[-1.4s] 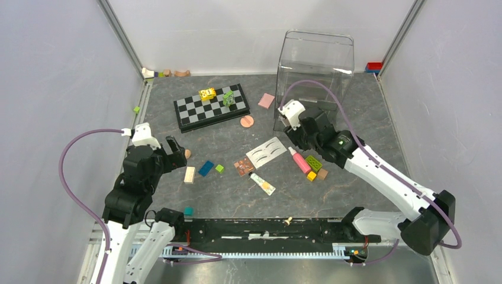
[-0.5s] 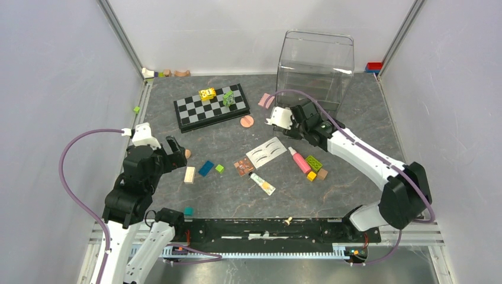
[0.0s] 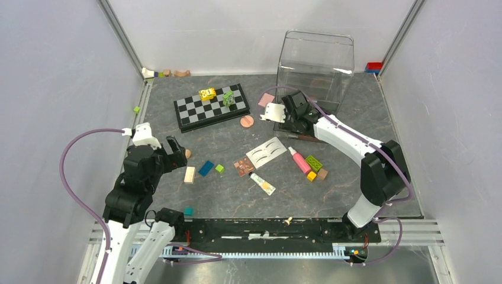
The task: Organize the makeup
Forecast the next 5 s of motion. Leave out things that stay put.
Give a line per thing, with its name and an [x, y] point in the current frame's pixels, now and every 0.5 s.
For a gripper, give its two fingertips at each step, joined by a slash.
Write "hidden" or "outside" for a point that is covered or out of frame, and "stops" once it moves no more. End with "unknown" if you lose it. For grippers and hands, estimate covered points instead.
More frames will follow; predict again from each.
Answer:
robot's right gripper: [301, 123]/[304, 111] [302, 122]/[304, 111] [302, 121]/[304, 109] [302, 122]/[304, 109] [302, 122]/[304, 108] [294, 115]/[301, 100] [260, 141]/[271, 127] [241, 175]/[258, 163] [235, 172]/[252, 162] stops

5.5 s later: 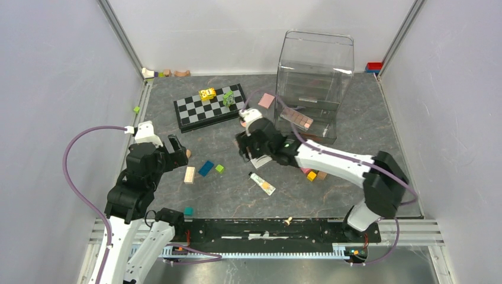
square brown eyeshadow palette: [244, 144] [304, 124] [311, 125] [318, 125] [321, 126] stops
robot's right gripper: [243, 151]/[256, 143] [299, 128]/[314, 126] [317, 124]/[332, 125] [315, 125]/[333, 127] [315, 124]/[333, 125] [300, 118]/[318, 116] [275, 159]/[291, 152] [266, 186]/[281, 176] [270, 184]/[287, 174] [282, 176]/[300, 166] [305, 145]/[329, 140]

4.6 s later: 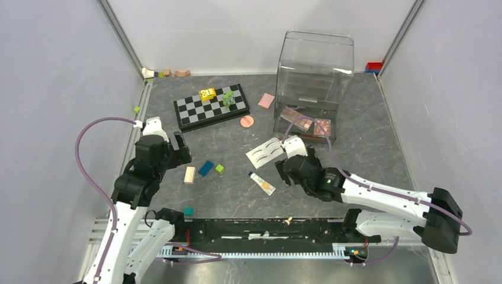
robot's left gripper: [163, 154]/[187, 149] [164, 154]/[188, 149] [182, 137]/[204, 131] [227, 97]/[247, 94] [251, 89]/[268, 89] [258, 94]/[275, 95] [259, 99]/[276, 101] [257, 100]/[272, 101] [257, 103]/[272, 104] [258, 105]/[272, 107] [259, 106]/[270, 108]
robot's right gripper: [286, 172]/[306, 162] [304, 147]/[329, 141] [300, 157]/[323, 149] [303, 162]/[326, 153] [306, 163]/[329, 154] [305, 164]/[328, 155] stops

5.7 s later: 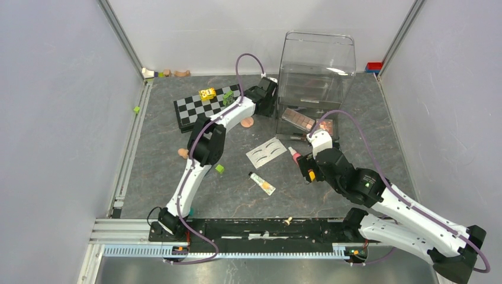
pink rectangular compact: hidden hidden [265, 123] [254, 134] hidden hidden hidden hidden hidden hidden hidden
robot's left gripper: [260, 112]/[270, 115] [255, 124]/[271, 128] [262, 121]/[273, 124] [247, 136]/[258, 139] [270, 132]/[283, 136] [288, 124]/[301, 128] [295, 116]/[308, 119] [291, 118]/[303, 120] [288, 121]/[300, 123] [287, 122]/[302, 125] [287, 120]/[304, 124]
robot's right gripper: [303, 168]/[325, 157] [303, 168]/[324, 157] [302, 168]/[324, 158] [303, 166]/[325, 156] [327, 150]/[353, 147] [332, 152]/[359, 151] [335, 153]/[361, 152] [335, 153]/[361, 153] [335, 155]/[361, 154] stops

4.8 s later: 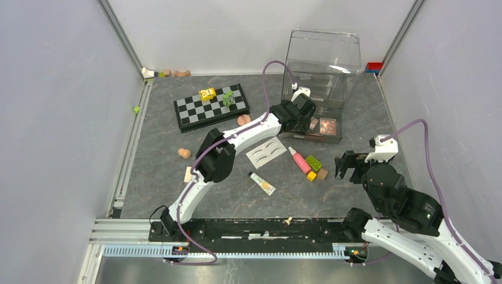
white eyebrow stencil card: [266, 152] [266, 152] [266, 152] [266, 152] [266, 152] [266, 152] [266, 152] [266, 152] [260, 159] [255, 166] [252, 168]
robot's left gripper: [287, 121]/[304, 125] [294, 113]/[313, 117] [216, 127]/[242, 130] [187, 159]/[213, 161] [211, 168]/[233, 168] [238, 153]/[257, 154] [251, 148]/[267, 151] [249, 146]/[265, 150] [250, 146]/[266, 152] [240, 157]/[256, 162] [229, 158]/[250, 165]
robot's right gripper: [336, 157]/[361, 157] [334, 158]/[360, 158] [309, 172]/[331, 165] [297, 170]/[319, 165] [285, 178]/[304, 171] [284, 163]/[305, 157] [294, 170]/[315, 165] [295, 172]/[316, 166] [297, 174]/[318, 169] [297, 175]/[318, 170] [285, 180]/[304, 172]

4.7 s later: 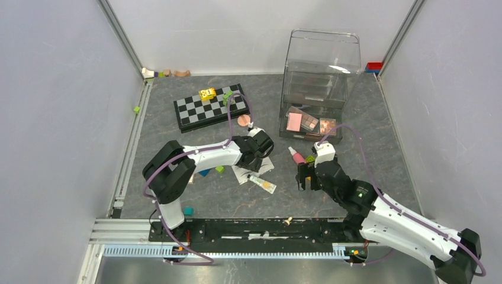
robot's left gripper: [235, 161]/[252, 167] [230, 154]/[252, 158] [225, 176]/[244, 174] [226, 180]/[244, 177] [232, 177]/[246, 174] [233, 175]/[249, 171] [233, 174]/[252, 169] [235, 172]/[252, 168] [233, 175]/[249, 171] [226, 177]/[243, 175] [225, 178]/[245, 176]
robot's right gripper: [296, 177]/[317, 171] [279, 178]/[297, 170] [267, 169]/[282, 163] [264, 167]/[278, 163] [261, 168]/[268, 166] [260, 169]/[267, 167] [262, 172]/[266, 170] [262, 173]/[265, 172] [265, 172]/[275, 168] [266, 170]/[278, 161] [271, 173]/[285, 165]

